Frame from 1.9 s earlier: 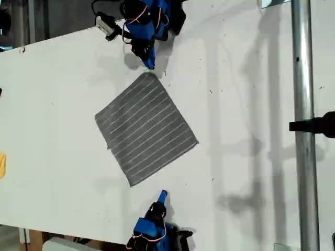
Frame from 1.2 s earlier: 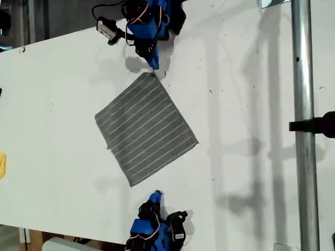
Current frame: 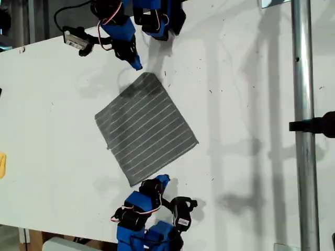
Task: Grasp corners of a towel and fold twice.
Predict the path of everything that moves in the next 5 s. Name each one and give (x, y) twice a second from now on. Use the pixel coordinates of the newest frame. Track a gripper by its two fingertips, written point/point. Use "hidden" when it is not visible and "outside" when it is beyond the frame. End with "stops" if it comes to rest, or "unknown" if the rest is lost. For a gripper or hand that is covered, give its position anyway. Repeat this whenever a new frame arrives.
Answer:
robot's left gripper: (167, 176)/(167, 176) (171, 156)/(171, 156) (172, 155)/(175, 143) (174, 154)/(179, 141) (175, 153)/(180, 141) (178, 149)/(183, 136) (182, 145)/(186, 132) (182, 144)/(186, 130) (182, 139)/(185, 126) (181, 138)/(186, 127) (185, 146)/(189, 133)
robot's right gripper: (137, 69)/(137, 69) (131, 67)/(131, 63) (130, 67)/(130, 52) (134, 67)/(133, 49) (142, 72)/(140, 56) (142, 74)/(139, 58) (145, 74)/(142, 58) (146, 80)/(146, 78) (147, 82)/(147, 81) (149, 83)/(149, 83) (151, 85)/(151, 85)

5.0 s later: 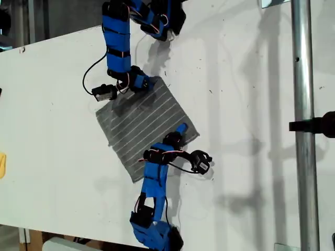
gray striped towel: (147, 128) (149, 130) (152, 133) (152, 133) (152, 133) (151, 134) (150, 134) (160, 133) (152, 132) (132, 135) (126, 135)
robot's left gripper: (185, 146)/(189, 133) (190, 154)/(194, 142) (189, 164)/(192, 153) (187, 161)/(192, 148) (194, 152)/(200, 138) (193, 151)/(193, 150) (190, 156)/(190, 155) (195, 170)/(195, 169) (177, 167)/(177, 166) (140, 169)/(140, 168) (137, 175)/(137, 174)
robot's right gripper: (151, 85)/(151, 85) (153, 86)/(153, 86) (154, 87)/(154, 87) (154, 87)/(154, 87) (154, 87)/(154, 87) (154, 88)/(154, 88) (158, 90)/(158, 90) (172, 91)/(172, 91) (151, 97)/(151, 97) (116, 110)/(116, 110) (103, 112)/(103, 111)

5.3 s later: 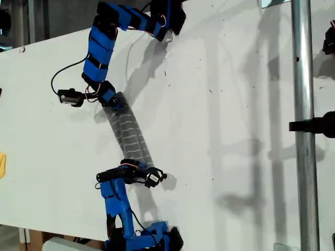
gray striped towel: (129, 133) (128, 131) (127, 128) (127, 128) (127, 128) (127, 128) (128, 129) (136, 136) (135, 122) (135, 95) (139, 106)
robot's left gripper: (144, 170)/(144, 170) (146, 174)/(148, 164) (150, 195)/(151, 183) (178, 208)/(178, 204) (186, 203)/(186, 203) stops
robot's right gripper: (116, 105)/(116, 105) (116, 97)/(116, 90) (103, 84)/(103, 73) (101, 48)/(105, 35) (105, 52)/(109, 36) (103, 76)/(102, 60) (109, 85)/(106, 69) (123, 102)/(120, 94) (126, 89)/(126, 88) (124, 67)/(124, 66) (133, 102)/(133, 102)

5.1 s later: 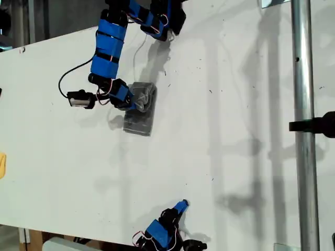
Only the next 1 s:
robot's left gripper: (186, 203)/(186, 203) (186, 203)/(186, 203) (181, 199)/(181, 198)
robot's right gripper: (134, 105)/(134, 104) (106, 127)/(107, 119) (120, 89)/(120, 89)

